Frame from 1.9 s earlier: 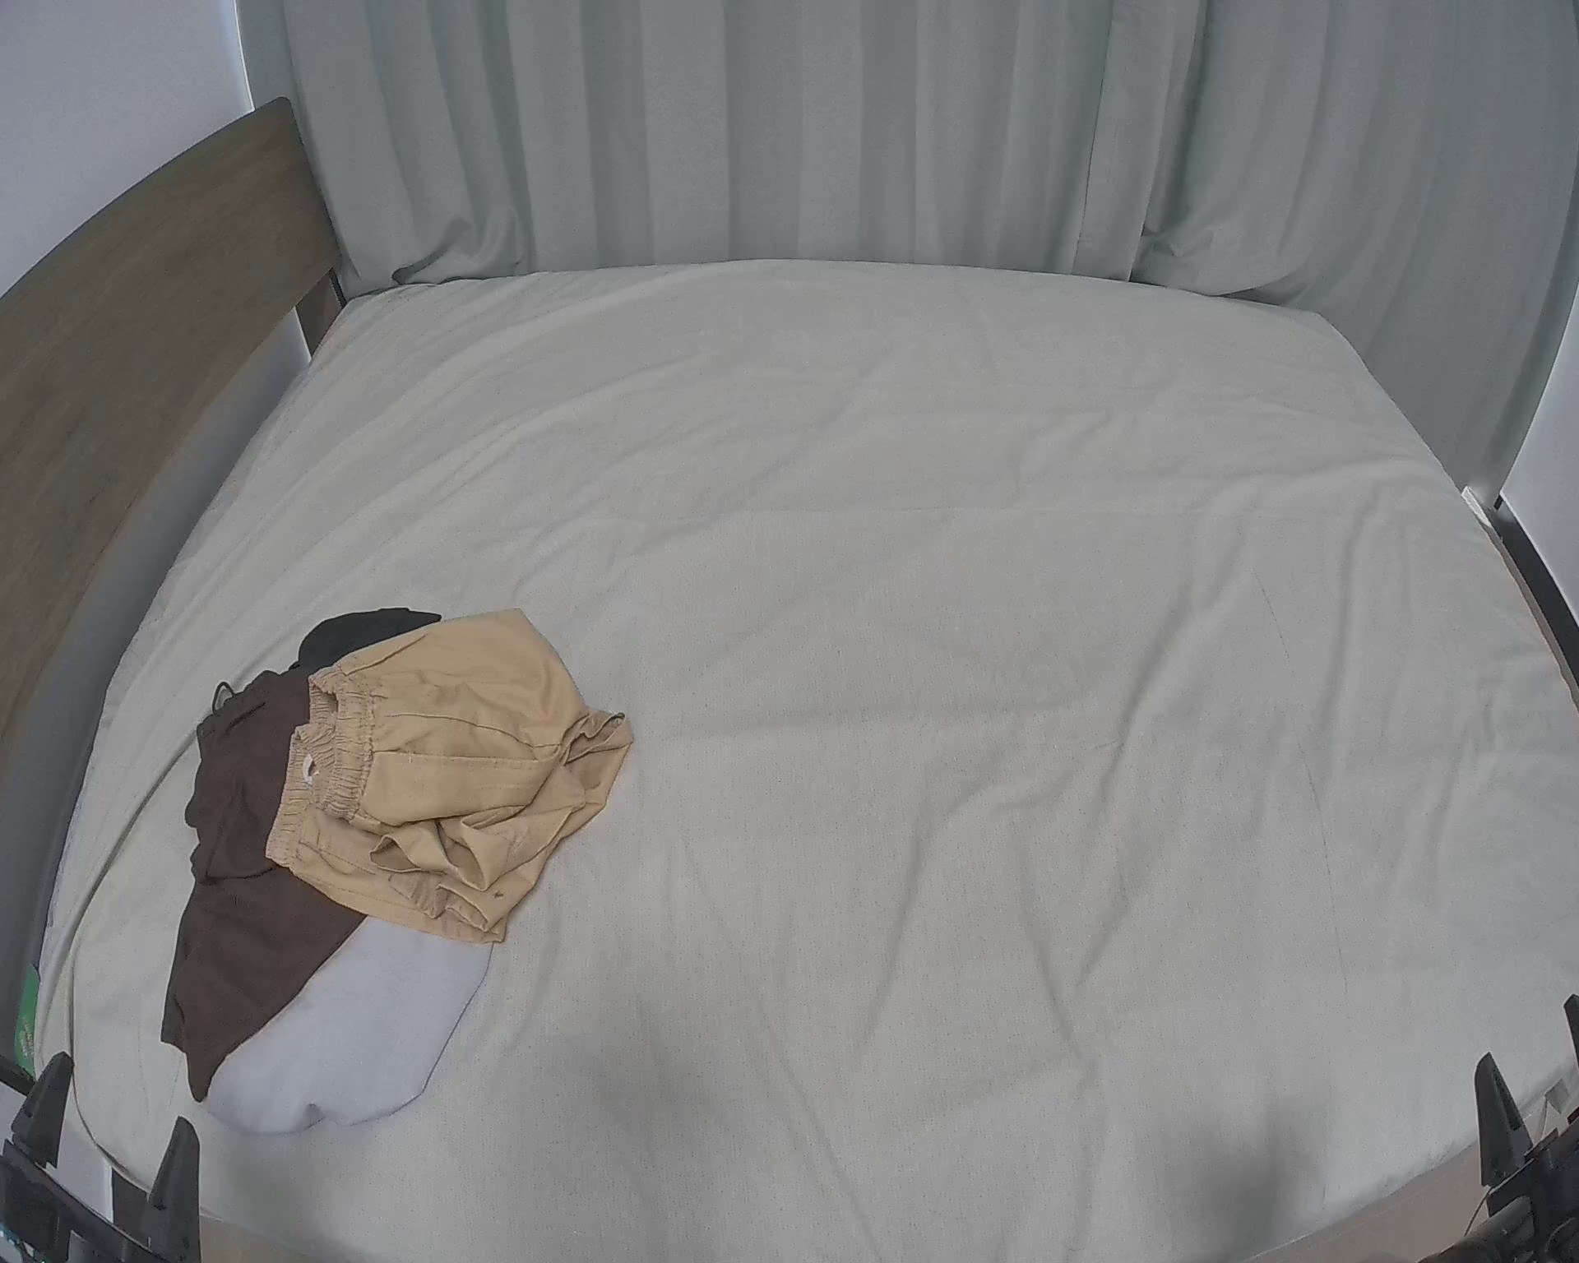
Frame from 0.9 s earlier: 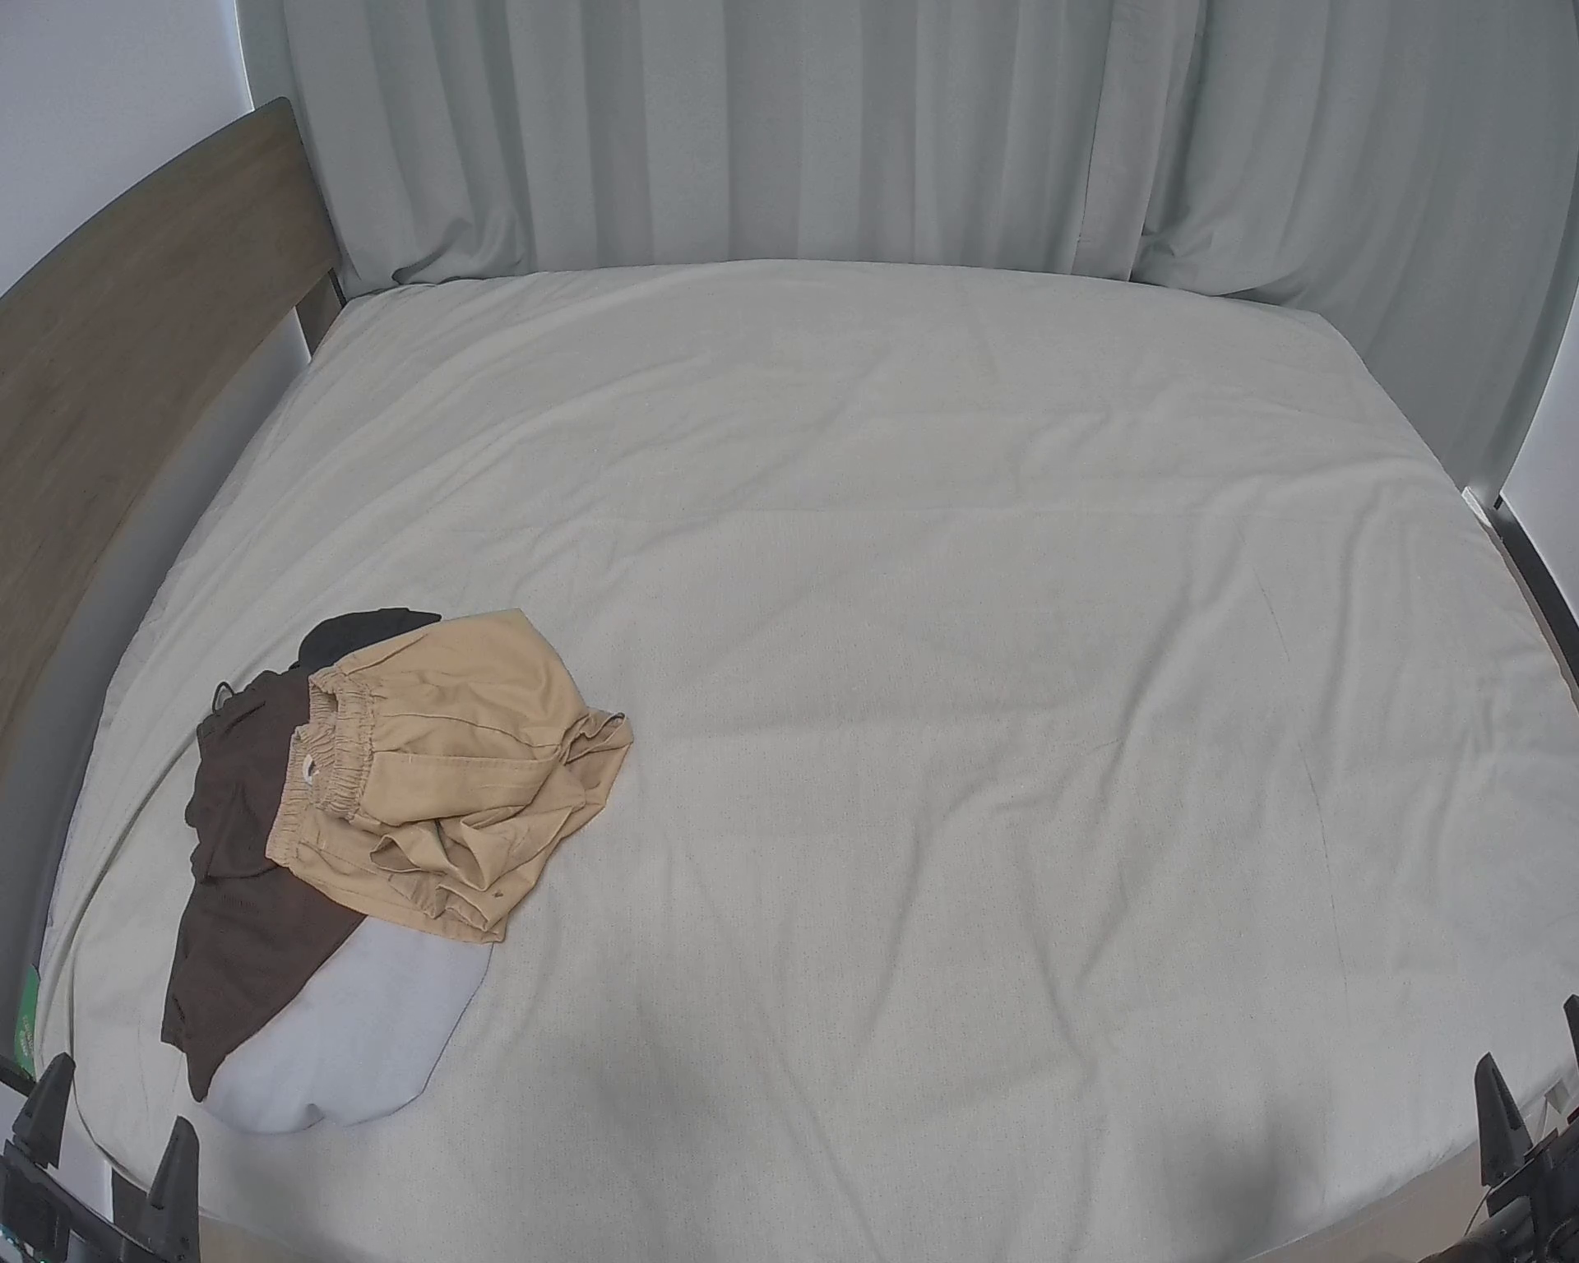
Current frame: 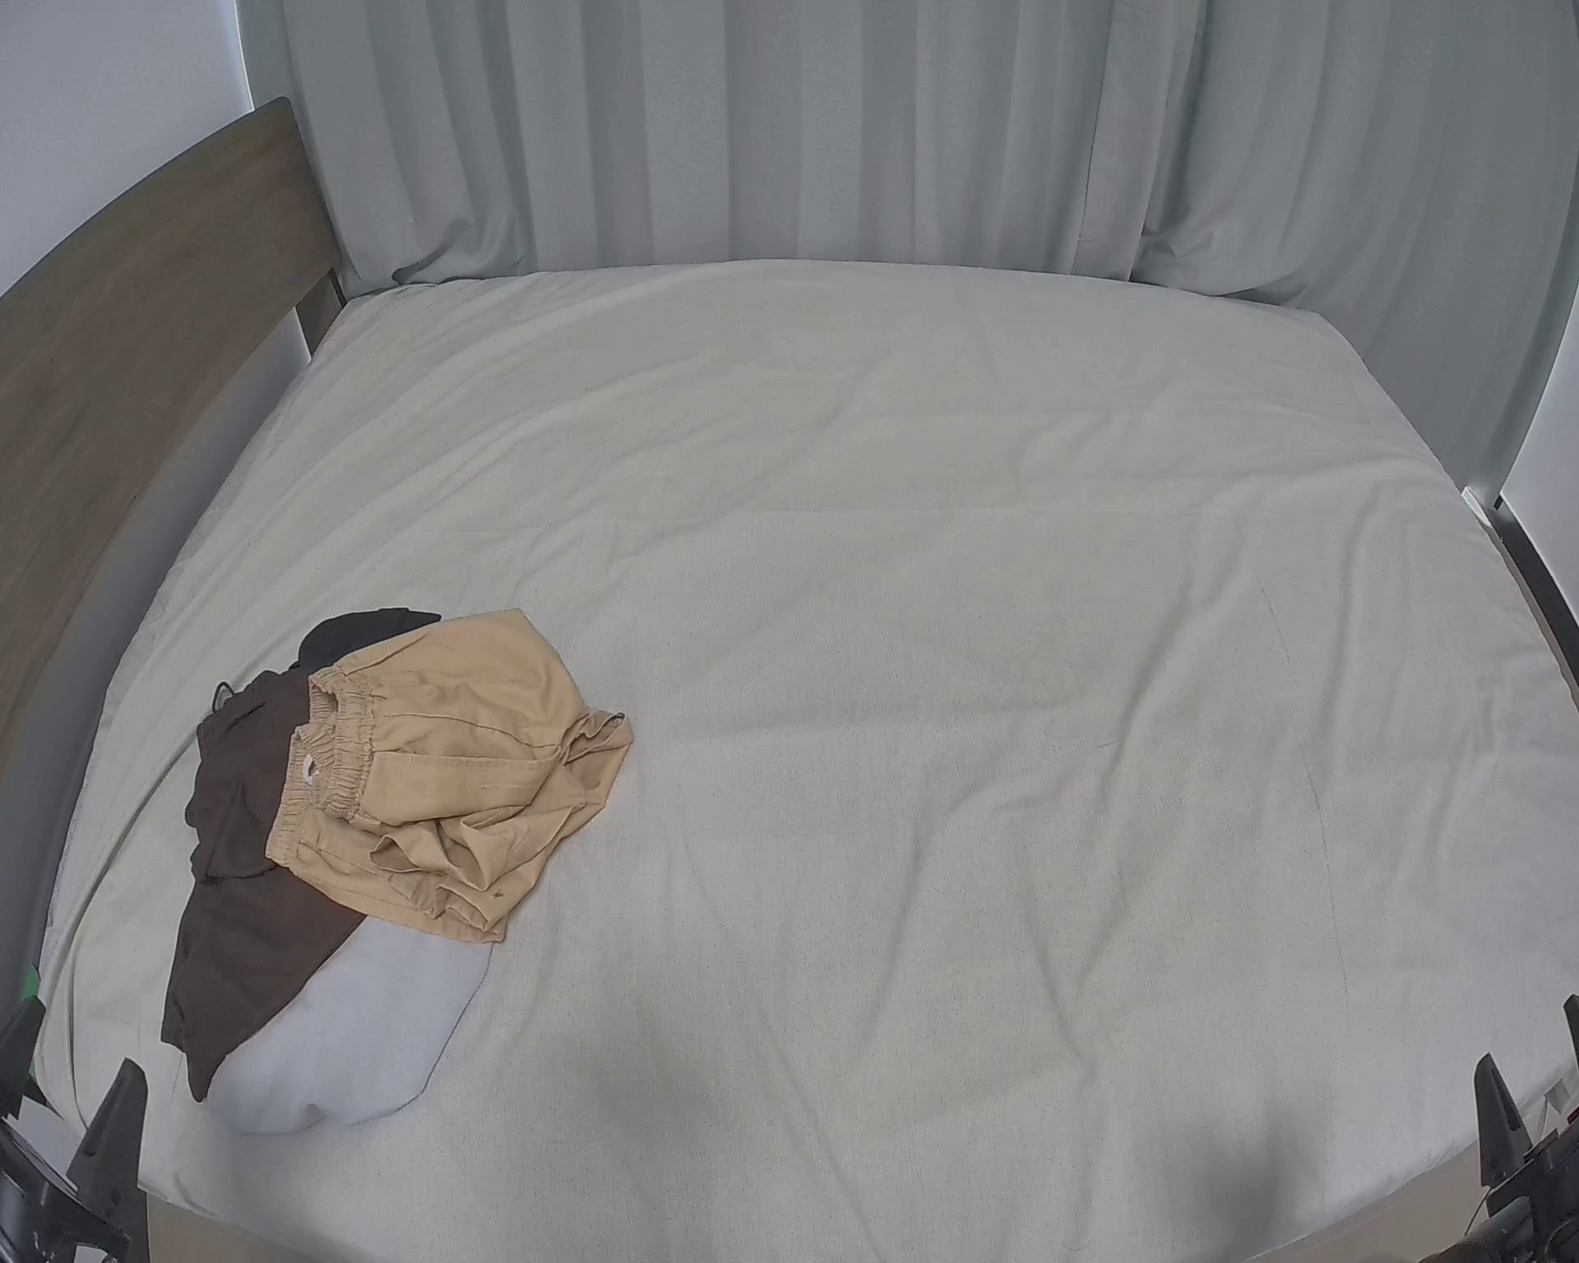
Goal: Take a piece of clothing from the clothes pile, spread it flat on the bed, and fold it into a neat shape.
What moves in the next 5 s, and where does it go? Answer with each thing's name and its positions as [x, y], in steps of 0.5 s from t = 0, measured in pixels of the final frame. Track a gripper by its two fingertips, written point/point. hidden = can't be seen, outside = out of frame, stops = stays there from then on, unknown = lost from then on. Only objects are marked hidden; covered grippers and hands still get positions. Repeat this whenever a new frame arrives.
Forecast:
robot's left gripper: [42, 1002]/[134, 1066] [87, 980]/[165, 1024] [128, 931]/[208, 970] [175, 882]/[257, 895] [203, 847]/[280, 849] [223, 819]/[299, 807] [261, 788]/[338, 768] [269, 771]/[340, 745] [291, 759]/[357, 733] [313, 750]/[379, 725] [358, 737]/[425, 721]

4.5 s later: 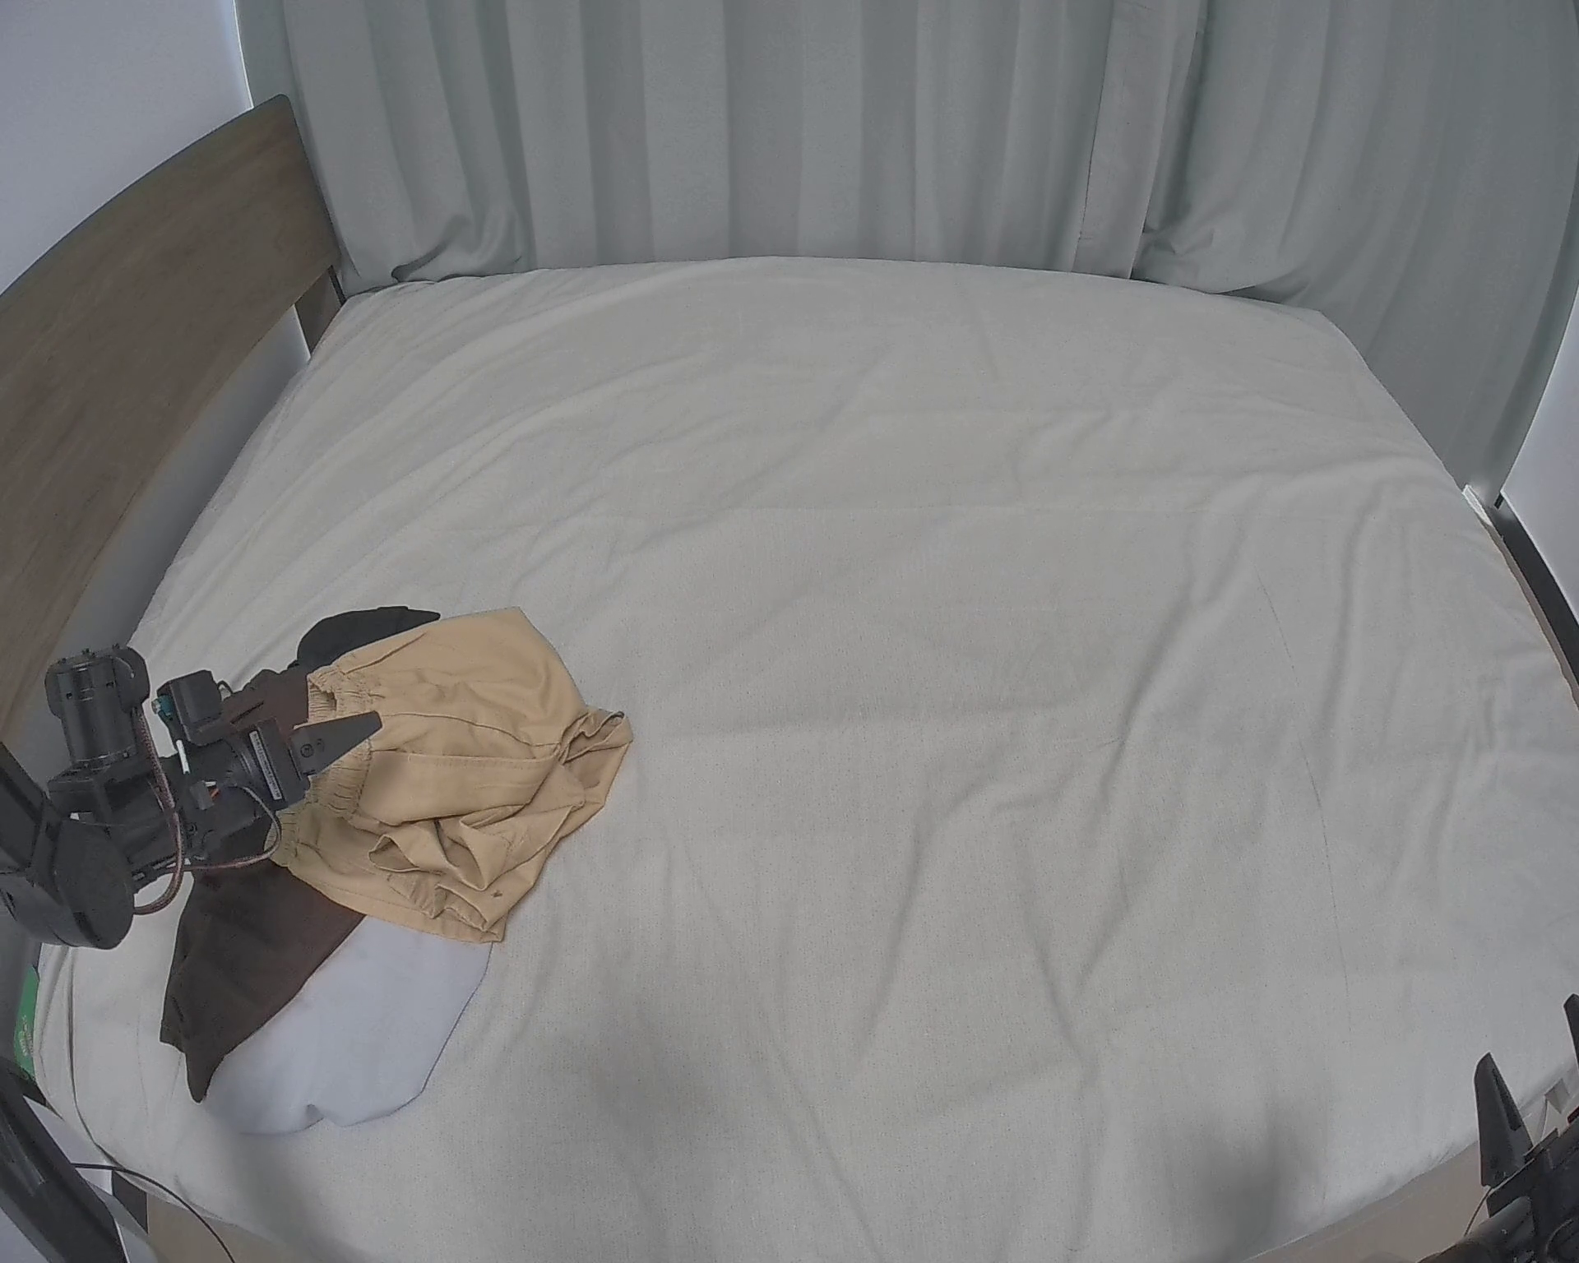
robot's left gripper: [313, 750]/[379, 725] [358, 737]/[425, 721] [370, 755]/[435, 740] [398, 749]/[402, 748] [387, 760]/[391, 759] [388, 762]/[391, 762] [393, 764]/[397, 764] [407, 756]/[411, 755] [391, 697]/[393, 693] [347, 606]/[349, 599] [292, 516]/[292, 507]

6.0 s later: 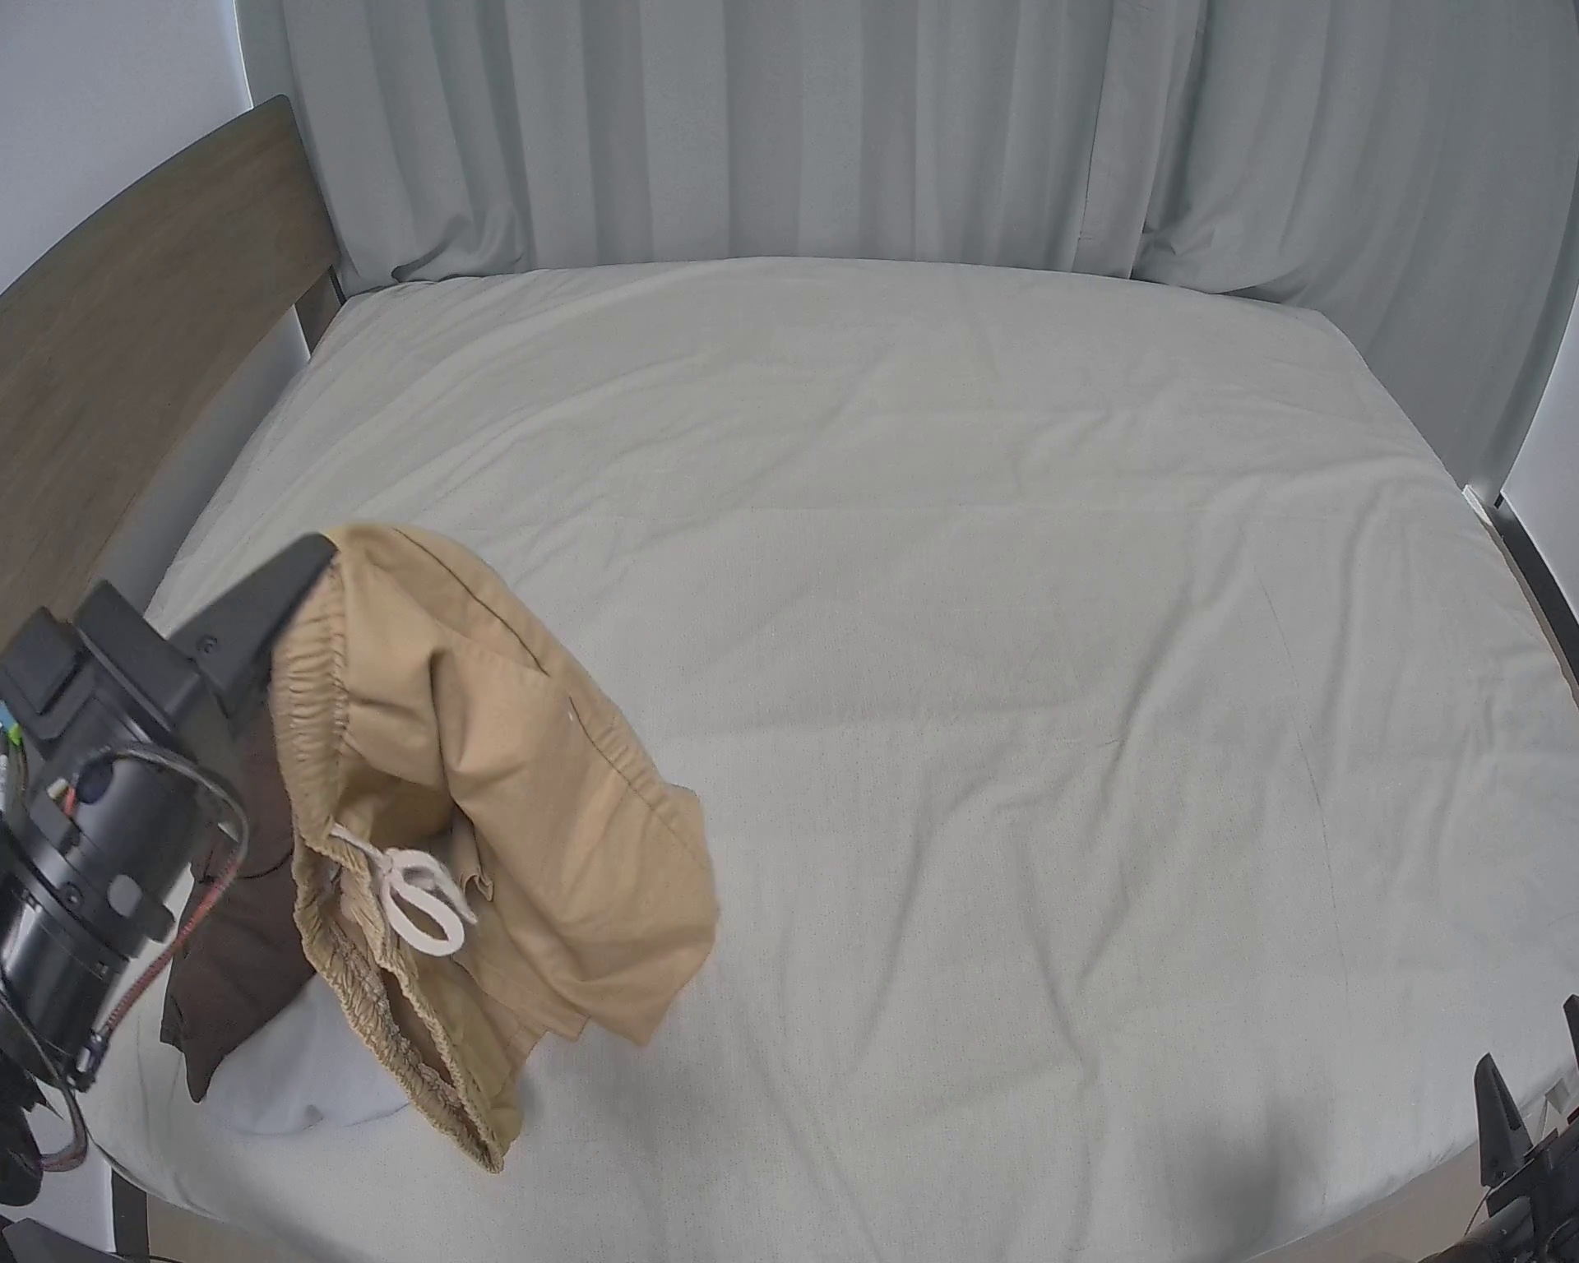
tan drawstring shorts: [479, 829] [701, 832] [1004, 814] [926, 847] [885, 891] [872, 912] [873, 925] stops
robot's left gripper: [323, 562]/[323, 553] [687, 677]/[691, 671] [1197, 490]/[1205, 480] [905, 490]/[910, 481] [676, 690]/[681, 686] [564, 734]/[569, 730] [557, 794]/[562, 792] [557, 808]/[562, 806] [547, 804]/[552, 802] stops
robot's right gripper: [1487, 1056]/[1570, 999] [1487, 1056]/[1570, 999] [1487, 1056]/[1570, 999] [1487, 1056]/[1570, 999] [1487, 1056]/[1570, 999] [1487, 1056]/[1570, 999] [1487, 1056]/[1571, 998] [1486, 1058]/[1570, 998] [1484, 1060]/[1568, 998] [1502, 1045]/outside outside

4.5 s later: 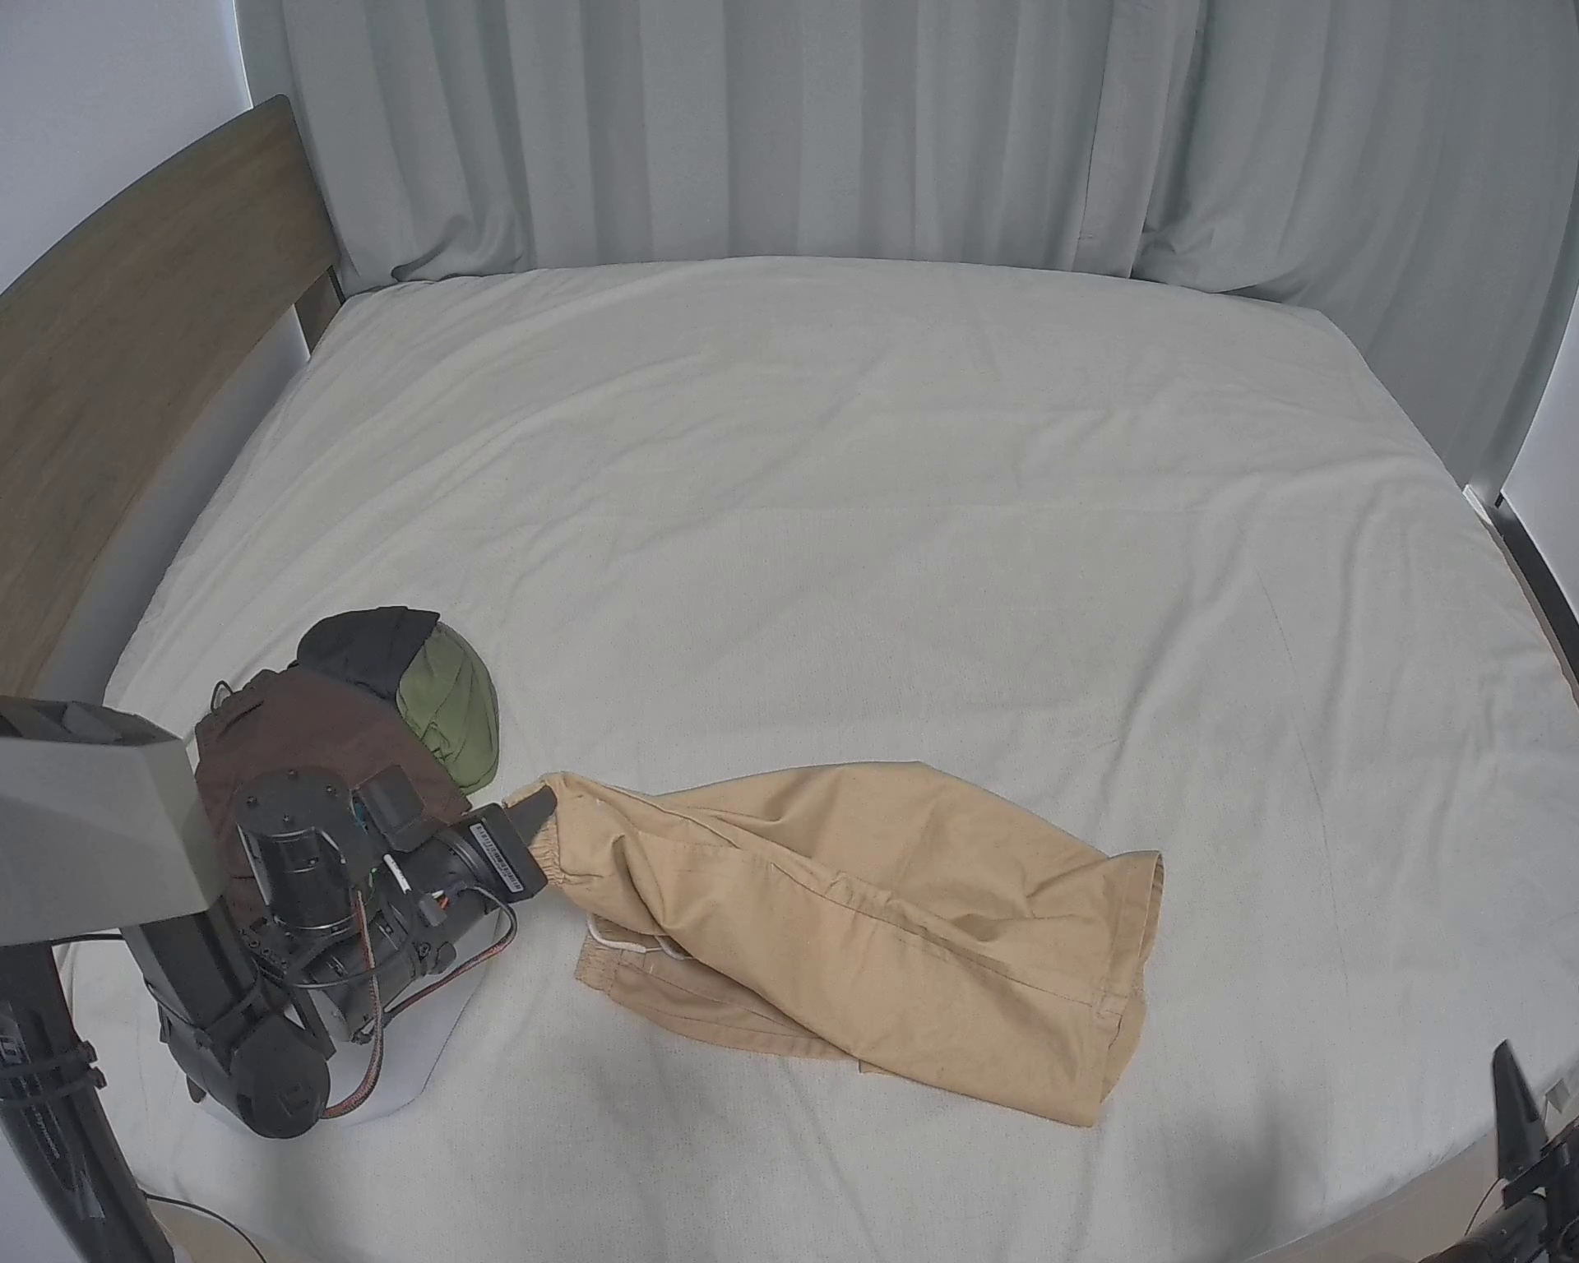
robot's right gripper: [1502, 1045]/outside outside [1500, 988]/[1569, 904] [1404, 1066]/[1473, 962] [1329, 1117]/[1389, 1008] [1293, 1032]/[1347, 935] [1232, 1002]/[1290, 935] [1191, 982]/[1251, 942] [1145, 985]/[1209, 965] [1114, 984]/[1178, 969] [1086, 1014]/[1153, 1005]

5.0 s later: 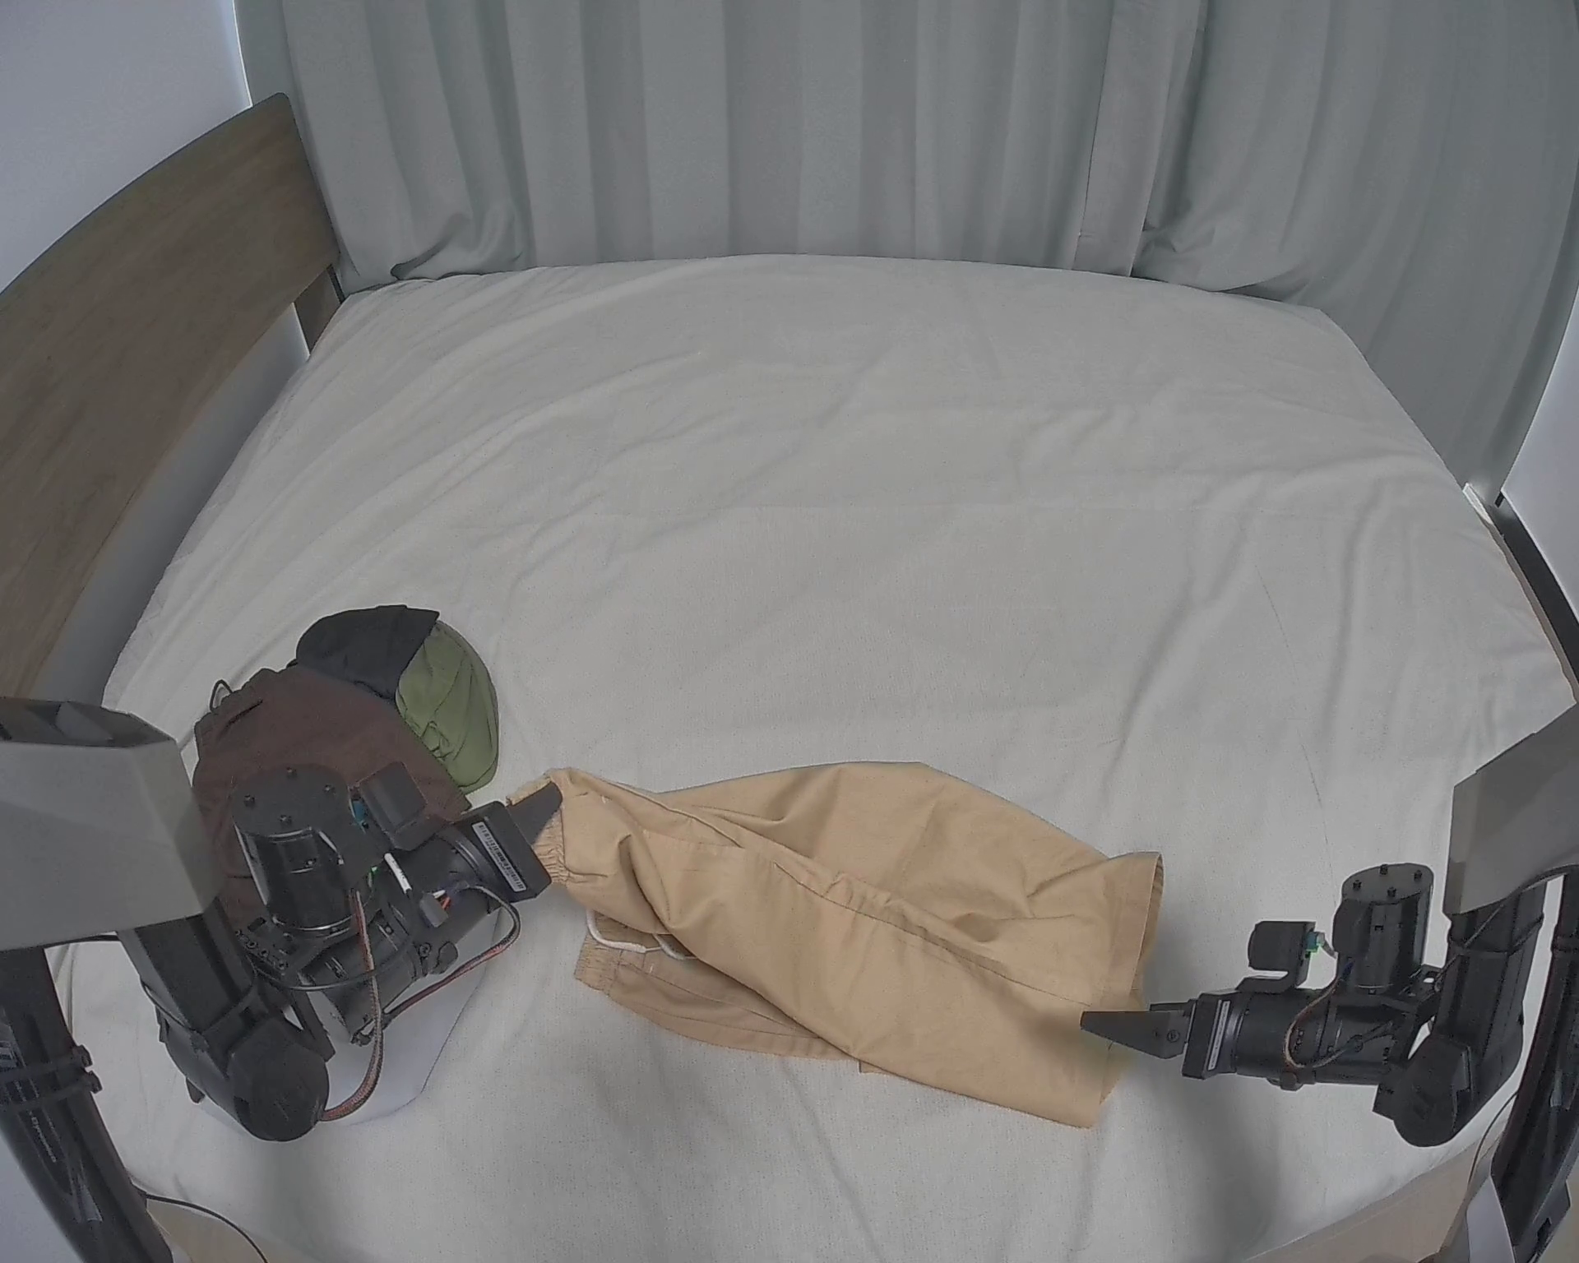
tan drawstring shorts: [873, 930] [873, 930] [871, 930] [871, 928] [871, 928] [871, 928] [871, 928] [860, 915] [844, 905] [821, 896] [801, 887]
robot's left gripper: [551, 798]/[556, 796] [550, 795]/[556, 793] [549, 794]/[555, 792] [549, 796]/[554, 794] [551, 798]/[556, 796] [550, 797]/[555, 794] [549, 795]/[555, 793] [548, 779]/[553, 777] [538, 746]/[543, 745] [495, 745]/[499, 744] [448, 753]/[451, 753]
robot's right gripper: [1086, 1014]/[1153, 1005] [1067, 997]/[1131, 1004] [1037, 987]/[1102, 1000] [1079, 993]/[1082, 994] [1086, 981]/[1094, 982] [1023, 986]/[1082, 993] [1020, 989]/[1057, 995] [1047, 971]/[1050, 972] [1064, 878]/[1067, 879] [1068, 832]/[1070, 832] [1063, 789]/[1065, 789]

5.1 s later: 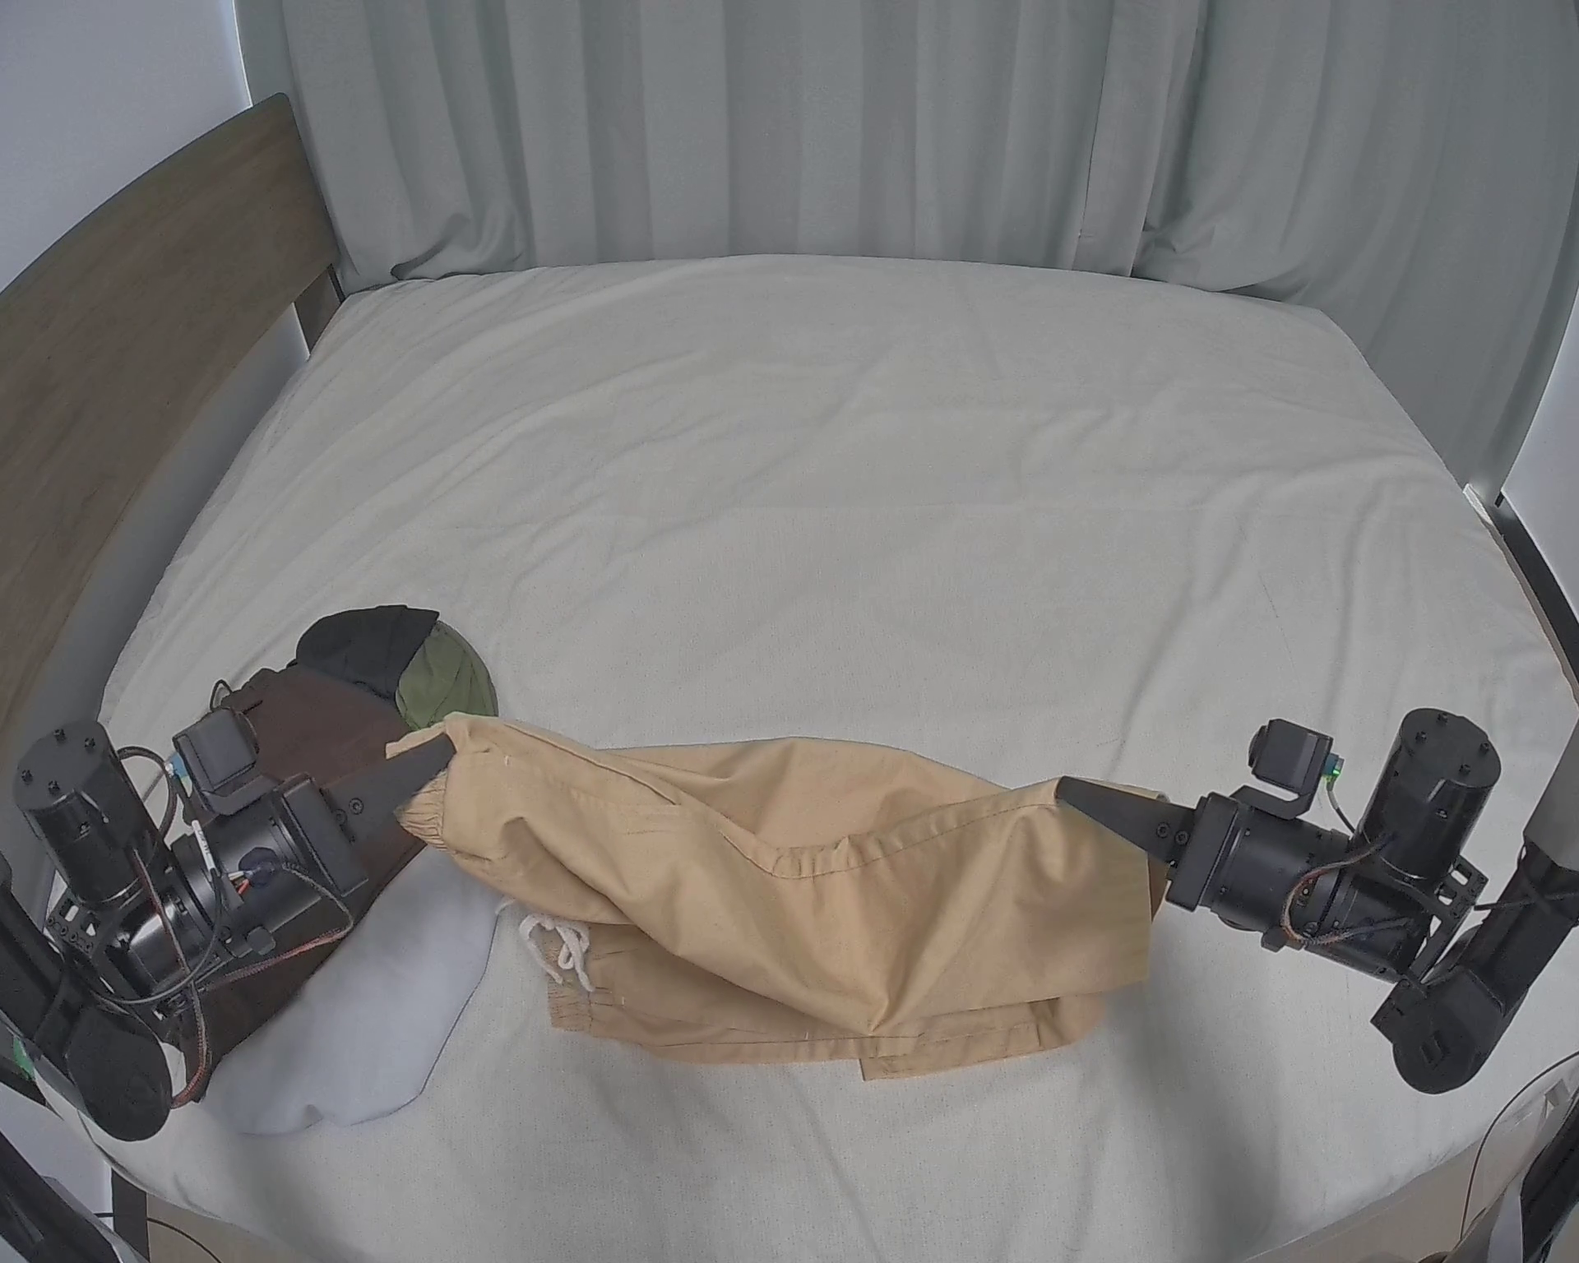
tan drawstring shorts: [797, 886] [797, 873] [800, 861] [805, 850] [807, 834] [810, 823] [815, 816] [817, 812] stops
robot's left gripper: [444, 750]/[448, 749] [445, 701]/[448, 700] [448, 692]/[452, 691] [446, 685]/[449, 684] [427, 665]/[430, 663] [418, 654]/[421, 653] [417, 651]/[420, 650] [419, 655]/[422, 654] [423, 650]/[426, 648] [449, 646]/[453, 644] [470, 628]/[474, 626]
robot's right gripper: [1063, 782]/[1065, 783] [1078, 748]/[1080, 748] [1121, 691]/[1123, 692] [1145, 660]/[1147, 662] [1164, 646]/[1166, 647] [1182, 634]/[1183, 635] [1195, 624]/[1196, 625] [1204, 619]/[1206, 620] [1195, 604]/[1197, 605] [1163, 585]/[1165, 587] [1137, 572]/[1139, 574]

